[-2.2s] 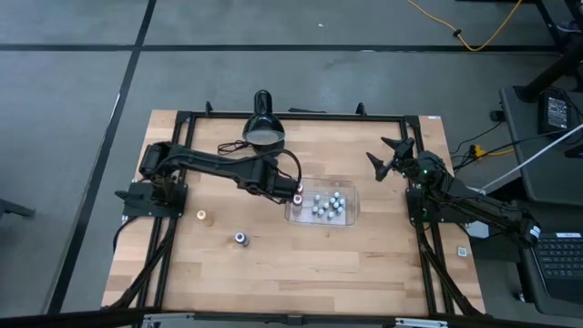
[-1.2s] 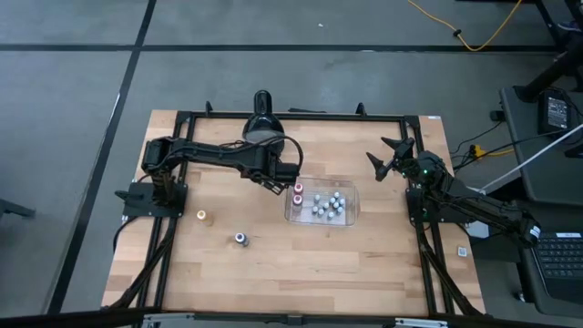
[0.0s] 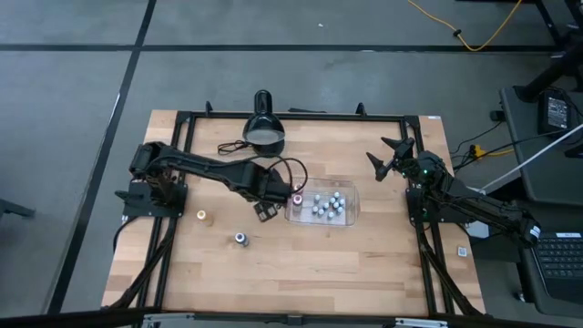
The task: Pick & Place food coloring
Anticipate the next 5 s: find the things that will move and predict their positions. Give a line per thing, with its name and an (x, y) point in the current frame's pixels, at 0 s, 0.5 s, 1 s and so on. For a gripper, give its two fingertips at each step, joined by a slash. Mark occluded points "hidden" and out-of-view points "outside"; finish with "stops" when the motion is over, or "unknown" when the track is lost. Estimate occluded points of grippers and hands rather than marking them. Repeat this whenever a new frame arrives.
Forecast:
blue food coloring bottle: hidden hidden (263, 178) (263, 178) (263, 178) (263, 178) (263, 178) (263, 178) (261, 182) (263, 187) (279, 186)
robot's left gripper: (257, 185)/(265, 200) (245, 194)/(248, 209) (253, 183)/(258, 197) (251, 173)/(259, 185) (253, 169)/(262, 180) (259, 167)/(268, 177) (259, 168)/(268, 177) (262, 171)/(266, 176) (264, 180)/(267, 184) (259, 181)/(263, 186) (277, 179)/(281, 184)

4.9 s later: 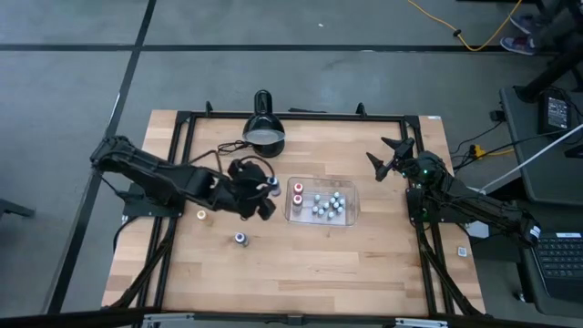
blue food coloring bottle: (273, 187) (291, 186) hidden hidden hidden hidden hidden hidden hidden hidden hidden
robot's left gripper: (271, 179)/(275, 184) (304, 177)/(310, 181) (311, 176)/(317, 178) (313, 184)/(317, 188) (318, 194)/(320, 200) (317, 196)/(319, 202) (318, 192)/(320, 198) (317, 194)/(319, 200) (315, 192)/(320, 200) (314, 183)/(321, 197) (284, 200)/(292, 218)

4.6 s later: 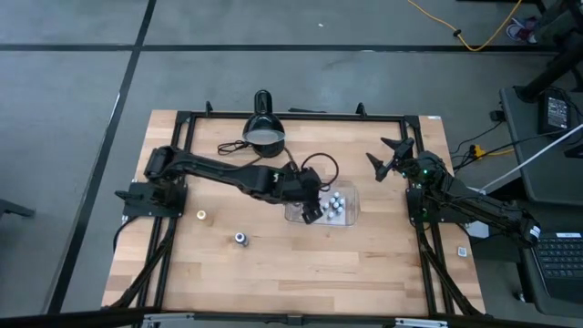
robot's left gripper: (312, 183)/(321, 198) (272, 203)/(282, 220) (245, 215)/(258, 229) (239, 223)/(250, 239) (238, 230)/(250, 245) (239, 232)/(248, 243) (239, 235)/(244, 241) (253, 233)/(256, 239) (276, 221)/(278, 228) (294, 205)/(296, 213) (308, 200)/(309, 207)

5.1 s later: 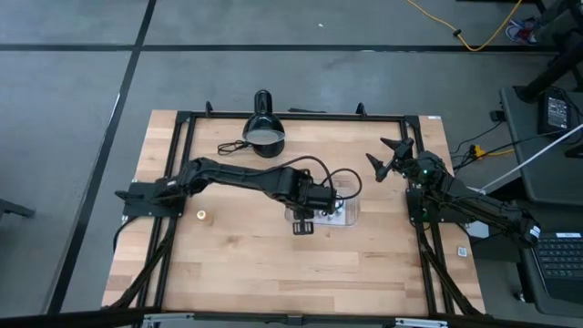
robot's left gripper: (308, 201)/(309, 208) (308, 204)/(307, 211) (309, 208)/(309, 215) (308, 208)/(308, 218) (308, 207)/(308, 219) (301, 190)/(306, 209) (278, 188)/(285, 208) (240, 202)/(250, 218) (208, 206)/(221, 219) (199, 211)/(212, 223) (199, 210)/(211, 221)

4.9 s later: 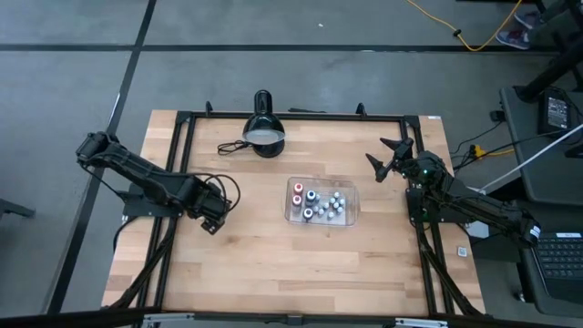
robot's left gripper: (198, 211)/(211, 223) (201, 211)/(210, 219) (202, 213)/(208, 218) (208, 213)/(212, 218) (237, 214)/(240, 220) (262, 204)/(264, 211) (275, 203)/(277, 210) (279, 198)/(281, 205) (290, 200)/(292, 208) (293, 205)/(295, 212) (294, 208)/(296, 215)

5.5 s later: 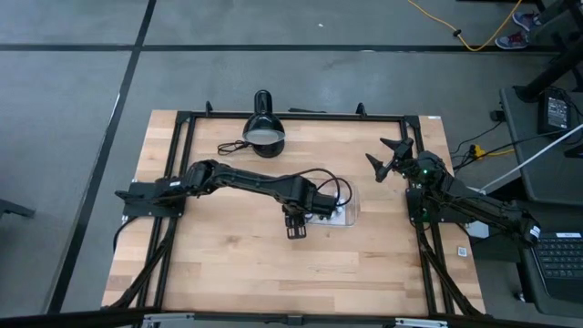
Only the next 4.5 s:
robot's left gripper: (293, 208)/(295, 218) (293, 205)/(295, 218) (292, 203)/(296, 225) (297, 184)/(298, 208) (261, 179)/(263, 202) (235, 163)/(241, 184) (223, 147)/(234, 164) (219, 147)/(231, 162) (221, 149)/(231, 166) (215, 142)/(227, 159)

